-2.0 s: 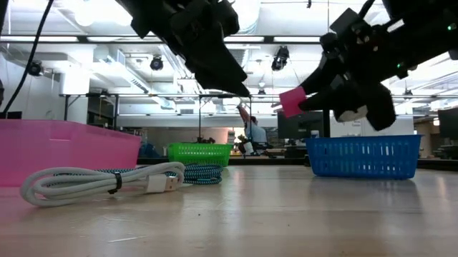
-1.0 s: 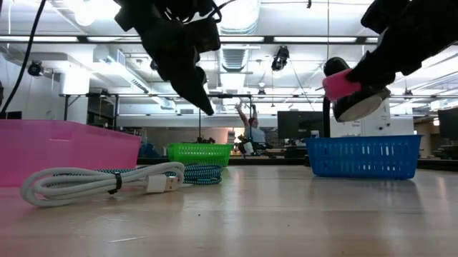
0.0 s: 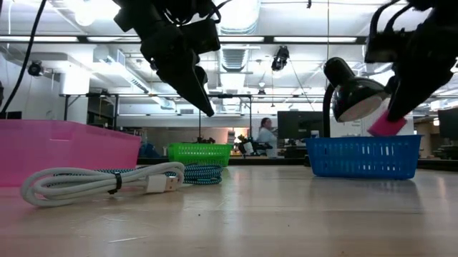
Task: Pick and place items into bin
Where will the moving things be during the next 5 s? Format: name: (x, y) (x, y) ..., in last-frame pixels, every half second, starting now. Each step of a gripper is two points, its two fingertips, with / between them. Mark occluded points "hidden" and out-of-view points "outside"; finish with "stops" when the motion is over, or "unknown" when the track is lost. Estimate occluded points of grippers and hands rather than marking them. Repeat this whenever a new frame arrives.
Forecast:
pink block: (387, 126) (393, 142) (394, 147) (380, 161) (376, 164) stops
robot's left gripper: (211, 113)/(205, 107) (211, 113)/(206, 107) (211, 113)/(205, 108) (210, 114)/(205, 108) (210, 114)/(205, 109) (207, 117)/(206, 109) (181, 139)/(197, 132) (165, 157)/(185, 151) (163, 170)/(183, 165) (159, 172)/(175, 168) (180, 156)/(197, 151)
robot's right gripper: (391, 122)/(388, 125) (400, 144)/(396, 145) (399, 143)/(395, 145) (387, 138)/(383, 140) (330, 97)/(322, 100) (308, 49)/(304, 50) (295, 29)/(294, 28) (279, 43)/(280, 40) (277, 52)/(278, 49) stops

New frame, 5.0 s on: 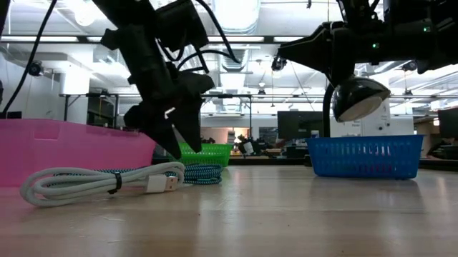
dark purple cable: hidden hidden hidden (157, 169) (158, 168) (172, 150) (183, 117) (184, 95) (169, 99) (141, 111) (116, 119)
pink plastic bin: (72, 152) (72, 152) (72, 152) (73, 152) (75, 152) (80, 152) stops
robot's left gripper: (180, 156)/(197, 151) (183, 169)/(200, 168) (184, 170)/(201, 169) (189, 170)/(195, 170) (193, 171)/(193, 171) (210, 157)/(211, 157) (224, 112)/(225, 112) (223, 85)/(223, 85) (203, 100)/(204, 100) (174, 115)/(174, 115) (143, 126)/(143, 126)

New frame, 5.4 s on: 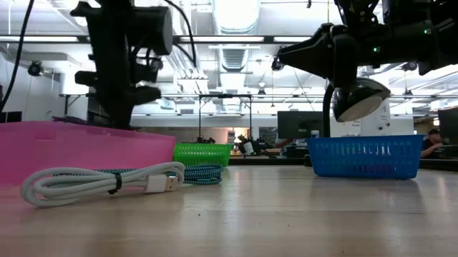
robot's left gripper: (125, 129)/(125, 129) (108, 140)/(108, 140) (108, 140)/(108, 140) (106, 139)/(111, 141) (133, 121)/(138, 122) (206, 81)/(209, 78) (224, 51)/(224, 45) (224, 74)/(224, 67) (227, 82)/(229, 64) (221, 82)/(229, 58) (228, 71)/(237, 47)

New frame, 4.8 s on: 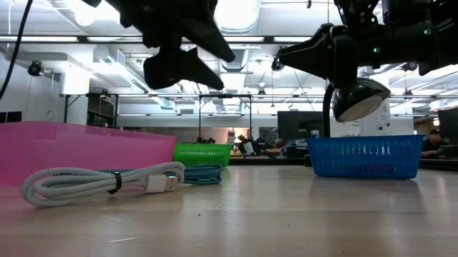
teal braided cable: (140, 176) (140, 176) (140, 176) (140, 176) (140, 176) (145, 173) (154, 167) (163, 160) (179, 123) (194, 83) (195, 64)
robot's left gripper: (222, 83)/(231, 60) (224, 67)/(230, 41) (207, 134)/(211, 120) (194, 150)/(199, 146) (187, 180)/(192, 183) (187, 183)/(191, 186) (190, 185)/(190, 185) (205, 168)/(206, 168) (223, 139)/(224, 139) (232, 68)/(233, 68) (220, 51)/(220, 51)

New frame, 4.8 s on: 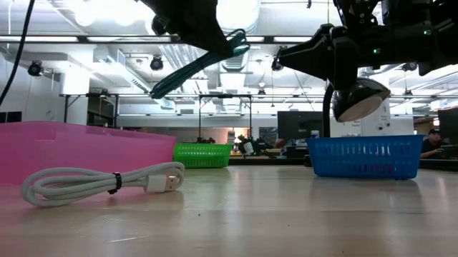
teal braided cable: (200, 64) (186, 64) (160, 91) (135, 103) (111, 115) (96, 130) hidden hidden hidden hidden hidden
robot's left gripper: (228, 52)/(229, 52) (208, 53)/(209, 53) (183, 76)/(183, 77) (153, 76)/(154, 76) (140, 105)/(141, 105) (116, 129)/(117, 129) (108, 140)/(108, 140) (105, 145)/(106, 145) (102, 145)/(108, 149) (112, 135)/(121, 138) (159, 113)/(165, 110)

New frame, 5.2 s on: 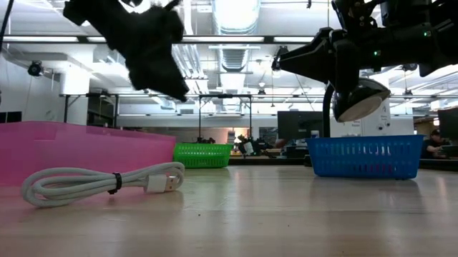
black coiled cable: hidden hidden hidden hidden hidden hidden hidden hidden hidden (154, 77) (130, 91)
robot's left gripper: (183, 99)/(186, 92) (167, 70)/(157, 54) (51, 70)/(52, 36) outside outside outside outside outside (160, 21)/(160, 21) (167, 69)/(167, 69) (116, 100)/(116, 100)
robot's right gripper: (278, 65)/(278, 60) (278, 65)/(278, 60) (278, 70)/(279, 64) (279, 73)/(279, 66) (278, 72)/(278, 65) (278, 72)/(278, 65) (279, 72)/(278, 65) (278, 72)/(278, 65) (278, 72)/(278, 65) (279, 73)/(278, 65) (279, 77)/(279, 70)

